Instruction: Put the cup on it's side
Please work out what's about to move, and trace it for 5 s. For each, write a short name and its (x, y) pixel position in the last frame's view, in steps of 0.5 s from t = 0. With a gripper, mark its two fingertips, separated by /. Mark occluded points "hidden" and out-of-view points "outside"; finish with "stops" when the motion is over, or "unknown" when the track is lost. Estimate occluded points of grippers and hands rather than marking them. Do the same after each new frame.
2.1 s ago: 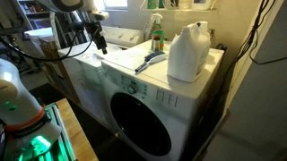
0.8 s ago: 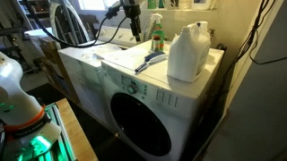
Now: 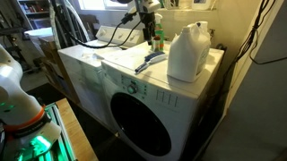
gripper: (151, 45)/(154, 37) (160, 50)/(165, 42) (167, 52)/(171, 44) (170, 54)/(174, 46) (171, 55)/(175, 47) (171, 56)/(175, 48) (169, 59)/(174, 52) (167, 58)/(173, 52) (165, 56)/(172, 50) (166, 58)/(173, 51) (166, 58)/(173, 52)

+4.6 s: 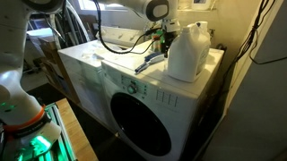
clear plastic cup: (168, 63) (167, 63) (166, 64) (165, 64) (165, 64) (165, 64) (165, 64) (165, 64) (166, 61) (167, 56) (164, 49)
gripper: (166, 58)/(173, 52) (166, 58)/(173, 52) (163, 64)/(171, 58) (162, 65)/(169, 59) (163, 57)/(170, 50) (168, 55)/(175, 47) (168, 59)/(173, 54) (168, 61)/(169, 60) (169, 57)/(169, 57) (170, 52)/(170, 52) (162, 40)/(162, 40)

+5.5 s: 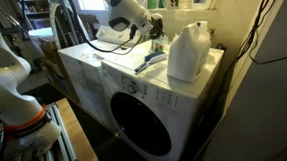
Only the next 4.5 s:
clear plastic cup: (163, 41) (165, 40) (169, 43) (172, 46) (171, 50) (170, 50) stops
gripper: (163, 36)/(164, 35) (165, 34)/(165, 33) (170, 40)/(170, 40) (172, 45)/(172, 44) (170, 52)/(170, 52) (167, 57)/(169, 52) (164, 60)/(169, 49) (163, 56)/(167, 43) (159, 56)/(163, 43) (156, 42)/(159, 33)

